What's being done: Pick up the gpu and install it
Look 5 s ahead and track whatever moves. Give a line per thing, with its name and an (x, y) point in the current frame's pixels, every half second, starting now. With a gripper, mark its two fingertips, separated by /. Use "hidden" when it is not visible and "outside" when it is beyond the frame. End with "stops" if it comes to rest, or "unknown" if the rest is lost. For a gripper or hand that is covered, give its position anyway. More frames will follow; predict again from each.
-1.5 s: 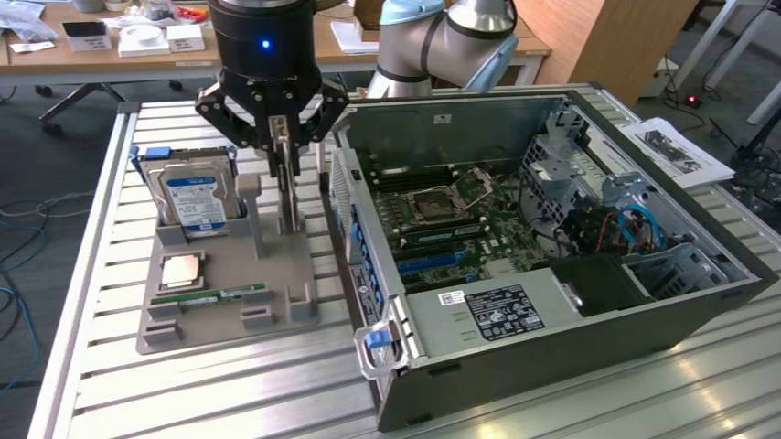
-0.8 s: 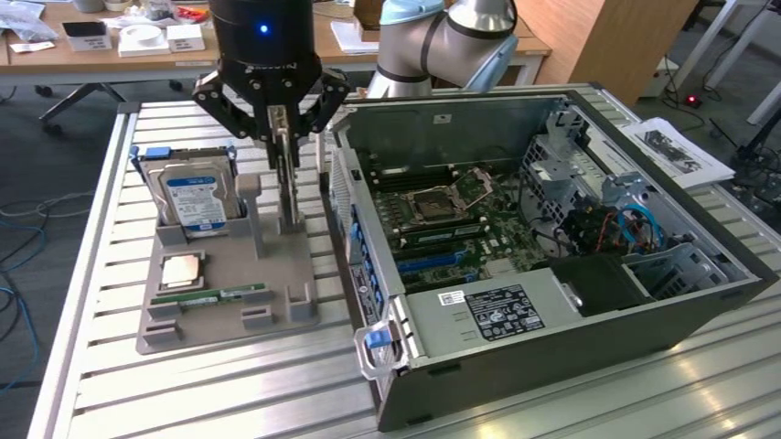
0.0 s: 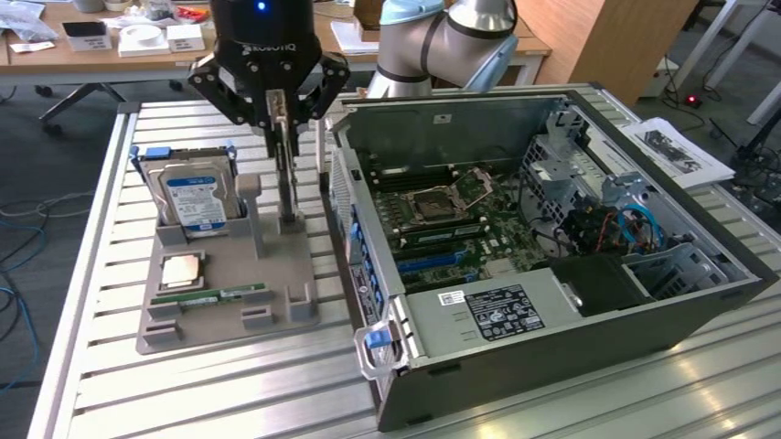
graphics card: (283, 157) (283, 151) (282, 144) (282, 137) (282, 133) (284, 132) (285, 132) (292, 131) (300, 131) (308, 130) (316, 130)
gripper: (288, 146)/(271, 147) (288, 140)/(270, 141) (288, 133)/(270, 134) (288, 127)/(269, 128) (288, 124)/(269, 125) (288, 124)/(269, 125) (289, 124)/(271, 125) (295, 123)/(277, 124) (302, 123)/(284, 124) (309, 122)/(291, 123) (316, 122)/(298, 123)

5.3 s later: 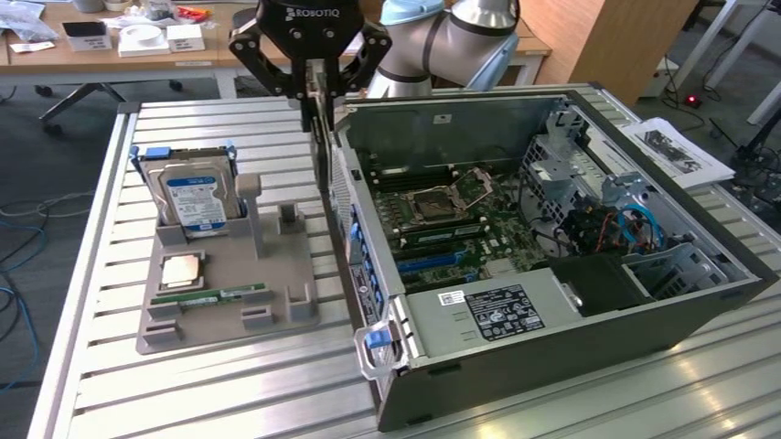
graphics card: (321, 129) (329, 128) (335, 128) (340, 128) (343, 127) (347, 127) (351, 127) (359, 126) (367, 125) (375, 124) (382, 124)
gripper: (322, 122)/(305, 122) (330, 121)/(313, 122) (337, 121)/(319, 121) (341, 120)/(324, 121) (345, 120)/(328, 121) (348, 120)/(331, 120) (353, 119)/(336, 120) (359, 119)/(342, 120) (366, 118)/(349, 119) (373, 118)/(357, 118) (380, 117)/(364, 118)

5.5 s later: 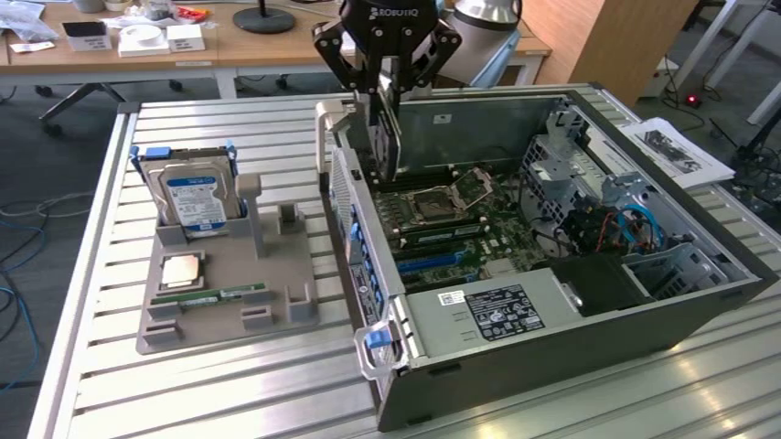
graphics card: (387, 123) (394, 123) (404, 122) (410, 121) (415, 121) (419, 120) (426, 119) (437, 118) (447, 117) (458, 116) (466, 115)
gripper: (386, 117)/(370, 117) (392, 116)/(376, 117) (402, 115)/(387, 116) (412, 115)/(397, 115) (414, 115)/(398, 115) (415, 114)/(400, 115) (424, 114)/(409, 114) (435, 113)/(421, 113) (446, 112)/(431, 112) (457, 111)/(443, 112) (467, 110)/(453, 111)

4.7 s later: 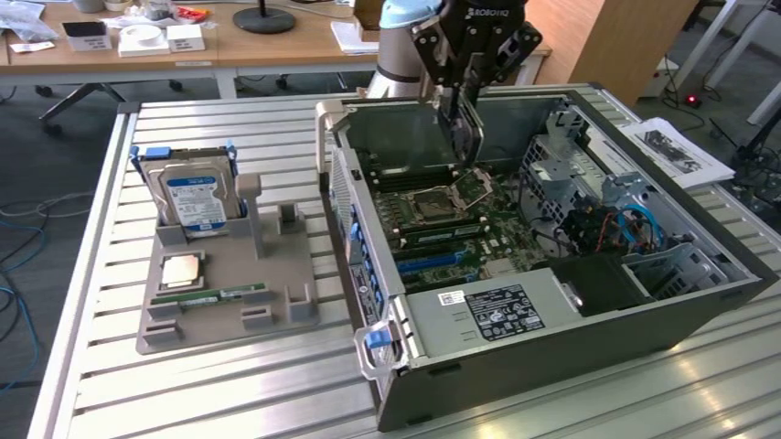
graphics card: (461, 116) (470, 115) (478, 115) (481, 114) (482, 113) (484, 113) (488, 113) (492, 113) (498, 113) (503, 112) (507, 112)
gripper: (461, 111)/(447, 111) (471, 110)/(457, 111) (480, 109)/(466, 110) (484, 109)/(471, 109) (484, 109)/(471, 109) (485, 109)/(472, 109) (489, 109)/(475, 109) (495, 108)/(481, 109) (501, 108)/(488, 108) (507, 108)/(494, 108) (511, 107)/(498, 108)

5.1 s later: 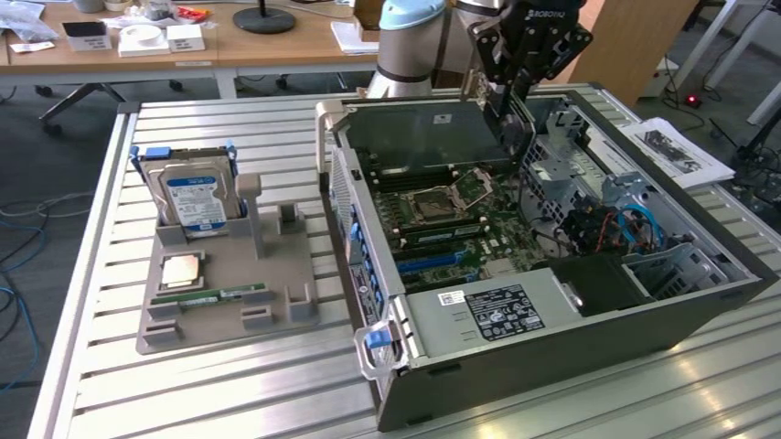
graphics card: (508, 112) (511, 111) (517, 110) (524, 110) (531, 109) (536, 108) (539, 108) (543, 108) (547, 107) stops
gripper: (511, 107)/(498, 108) (514, 107)/(501, 108) (521, 107)/(508, 107) (529, 107)/(516, 107) (536, 106)/(523, 107) (540, 106)/(528, 107) (540, 106)/(528, 107) (545, 106)/(533, 106) (553, 106)/(541, 106) (560, 106)/(547, 106) (560, 109)/(548, 110)

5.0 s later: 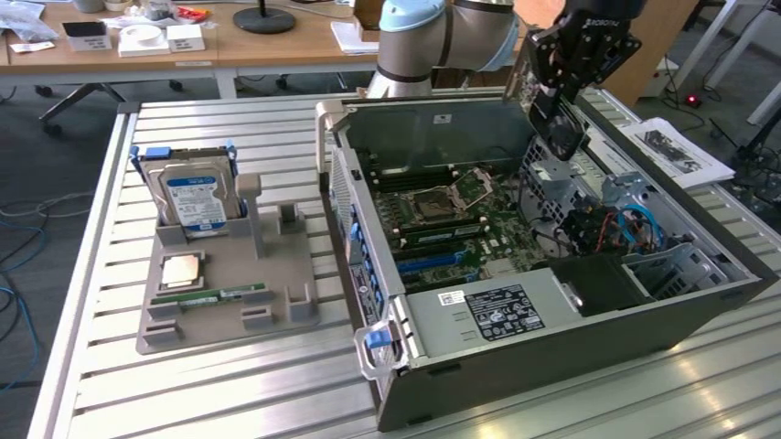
graphics card: (550, 110) (549, 112) (549, 113) (549, 113) (548, 113) (546, 113) (544, 113) (542, 112) (540, 111) stops

